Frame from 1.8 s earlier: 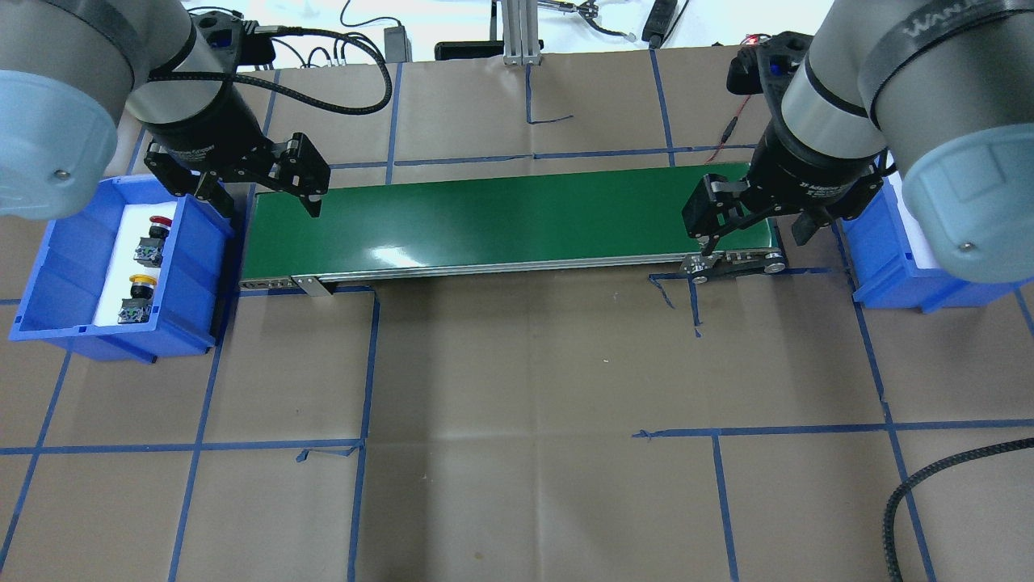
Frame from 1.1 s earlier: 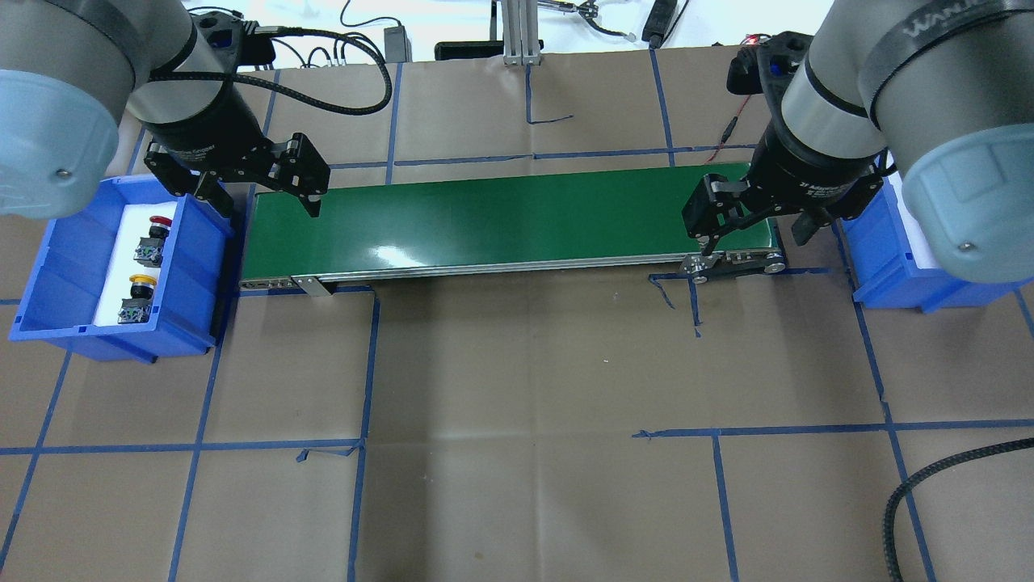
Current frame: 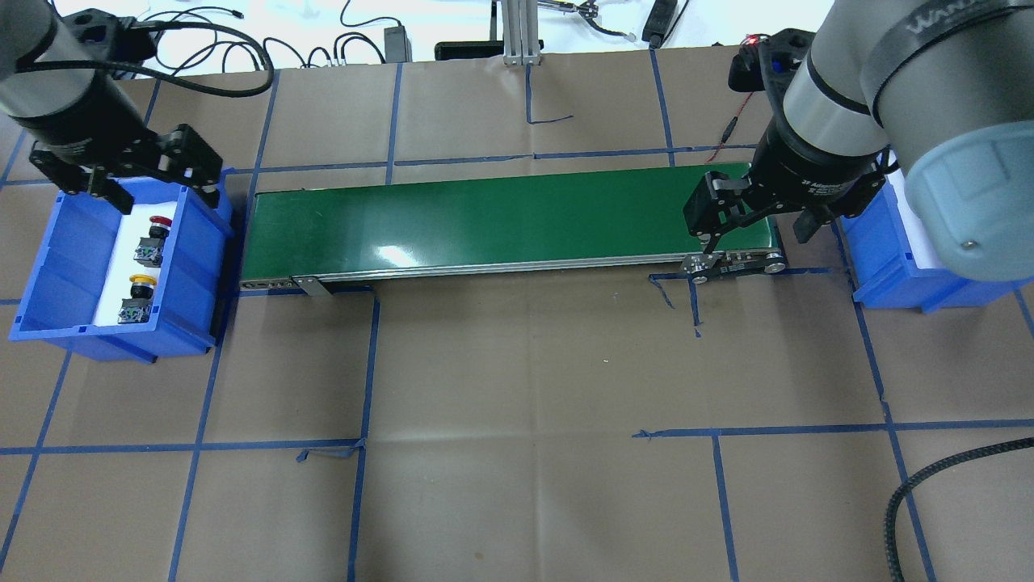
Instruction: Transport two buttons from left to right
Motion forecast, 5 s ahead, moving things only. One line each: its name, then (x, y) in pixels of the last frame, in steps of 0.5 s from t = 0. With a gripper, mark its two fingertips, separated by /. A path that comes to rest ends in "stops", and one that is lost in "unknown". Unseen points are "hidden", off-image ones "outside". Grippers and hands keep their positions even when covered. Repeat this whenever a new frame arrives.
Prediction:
yellow-capped push button: (137, 299) (137, 299) (137, 299) (137, 299) (137, 299) (137, 299) (137, 299) (136, 298) (122, 284) (107, 255) (99, 220)
robot's left gripper: (111, 213)/(188, 208) outside/(60, 264) (2, 286)/(68, 284) (51, 295)/(112, 295) (80, 296)/(137, 296) (107, 302)/(160, 303) (120, 313)/(172, 313) (125, 310)/(165, 310) (126, 300)/(149, 300) (96, 273)/(121, 274) (69, 240)/(96, 240)

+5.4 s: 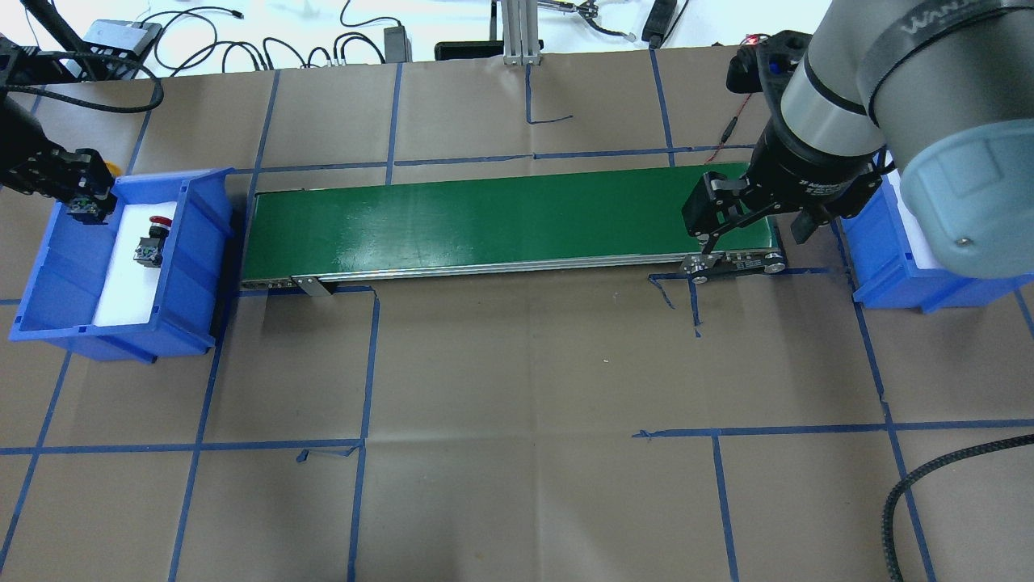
yellow-capped push button: (94, 192) (186, 185) (257, 201) (277, 213) (296, 223) (312, 226) (325, 225) (340, 223) (356, 222) (368, 222) (384, 220)
robot's left gripper: (87, 207)/(115, 207) (192, 193)/(220, 192) (262, 215)/(288, 213) (283, 227)/(308, 226) (289, 232)/(313, 231) (263, 213)/(318, 210) (231, 191)/(294, 187) (194, 184)/(262, 179) (108, 192)/(174, 190) (57, 217)/(118, 216) (79, 223)/(135, 224)

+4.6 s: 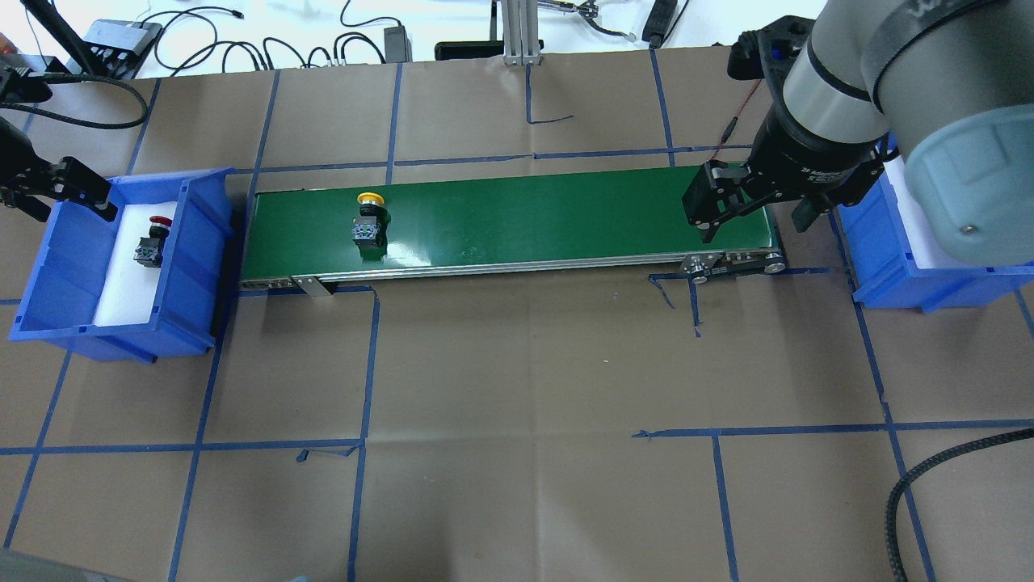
yellow-capped push button: (370, 222) (386, 220) (402, 218) (416, 217) (430, 217) (446, 215) (458, 215) (472, 214) (486, 212) (503, 211) (519, 210)
red-capped push button: (153, 241) (153, 241) (153, 241) (153, 241) (153, 241) (145, 235) (106, 206) (80, 182) (141, 164) (212, 162) (260, 171)
robot's left gripper: (58, 219)/(119, 218) (82, 223)/(138, 225) (114, 234)/(166, 236) (131, 242)/(181, 244) (137, 242)/(184, 245) (147, 237)/(170, 238) (104, 205)/(129, 207) (72, 185)/(100, 186) (158, 163)/(187, 163) (221, 160)/(250, 158) (256, 178)/(285, 176)

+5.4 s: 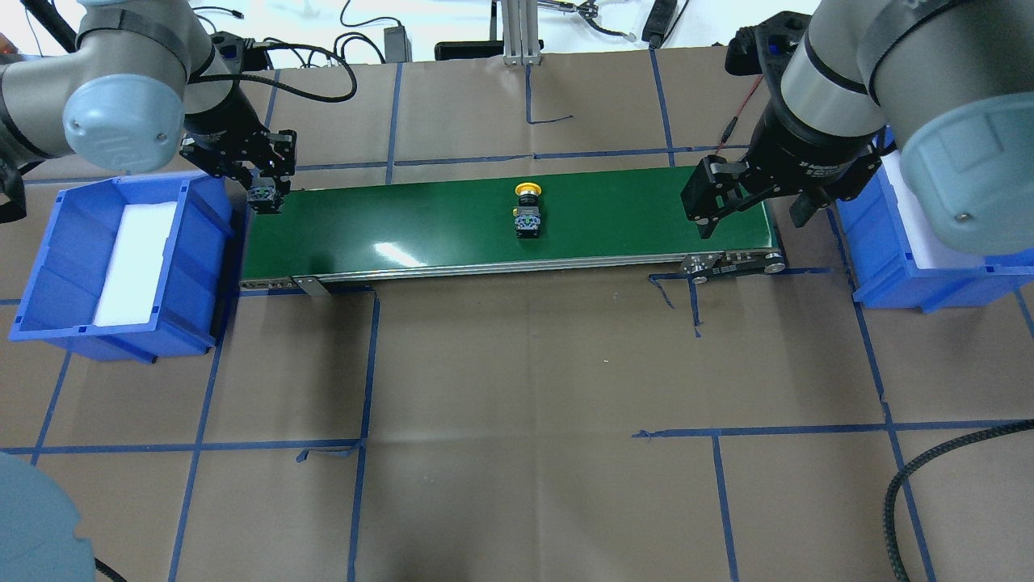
yellow-capped push button: (528, 210) (547, 208) (560, 207) (569, 207) (587, 206) (606, 204) (621, 203) (636, 202) (646, 202) (669, 198) (712, 178)
red-capped push button: (265, 188) (283, 215) (292, 222) (296, 222) (311, 225) (329, 224) (343, 223) (358, 222) (368, 221) (385, 220) (400, 219)
robot's left gripper: (263, 194)/(291, 193) (278, 220)/(304, 219) (287, 226)/(313, 223) (288, 222)/(315, 219) (258, 194)/(317, 189) (240, 176)/(306, 171) (247, 194)/(322, 191) (232, 202)/(310, 204) stops
robot's right gripper: (706, 229)/(792, 219) (706, 228)/(792, 218) (706, 230)/(792, 219) (706, 231)/(792, 220) (708, 233)/(793, 222) (693, 177)/(771, 167) (662, 105)/(732, 101) (641, 147)/(704, 146) (642, 175)/(701, 173) (642, 193)/(700, 191) (660, 199)/(698, 197)

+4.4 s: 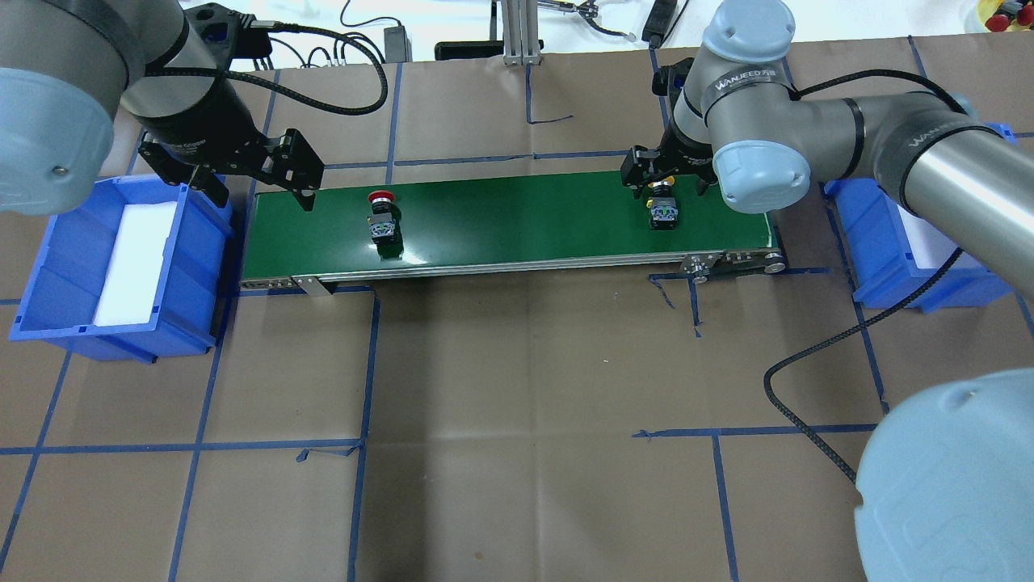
yellow-capped push button: (662, 200) (706, 181) (749, 162) (823, 144) (942, 158) (974, 207) (956, 223) (944, 232) (932, 240) stops
red-capped push button: (383, 220) (398, 219) (413, 218) (429, 217) (444, 216) (459, 215) (465, 214) (479, 213) (495, 212) (507, 210) (527, 209)
robot's right gripper: (643, 192)/(700, 189) (654, 199)/(699, 196) (694, 177)/(720, 174) (813, 133)/(844, 130) (963, 145)/(995, 140) (956, 200)/(984, 194) (930, 229)/(955, 222) (922, 238)/(949, 231) (925, 220)/(984, 204) (968, 160)/outside (912, 110)/(998, 109)

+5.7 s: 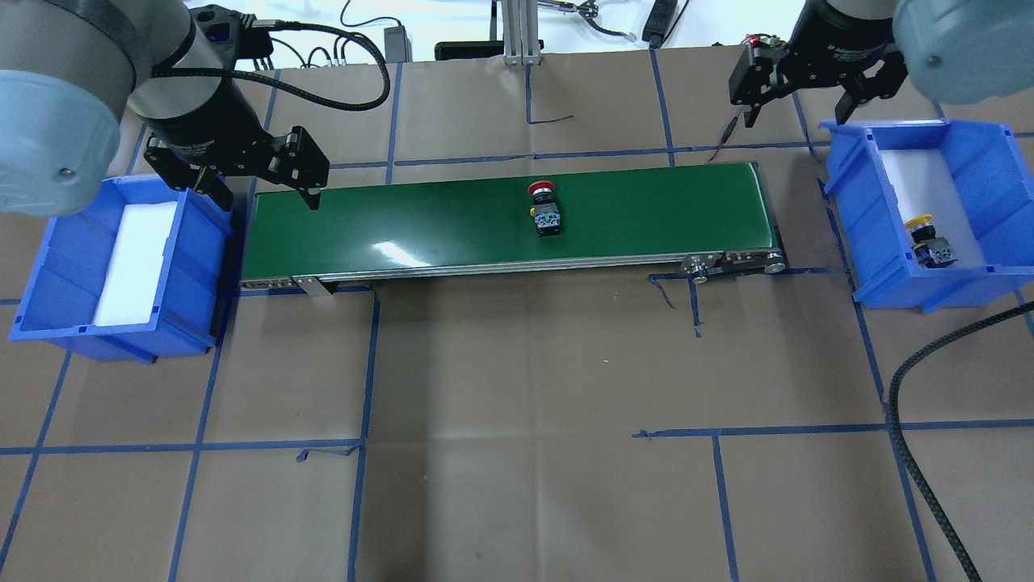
red-capped push button: (545, 207) (556, 207) (571, 206) (583, 205) (595, 205) (611, 204) (624, 202) (638, 202) (650, 201) (661, 200) (670, 199)
robot's right gripper: (752, 120)/(836, 117) (722, 142)/(798, 140) (700, 162)/(769, 163) (668, 174)/(733, 176) (651, 174)/(714, 177) (649, 176)/(711, 179) (648, 179)/(710, 181) (645, 186)/(706, 188) (640, 189)/(699, 191) (640, 196)/(695, 198) (659, 202)/(687, 203)

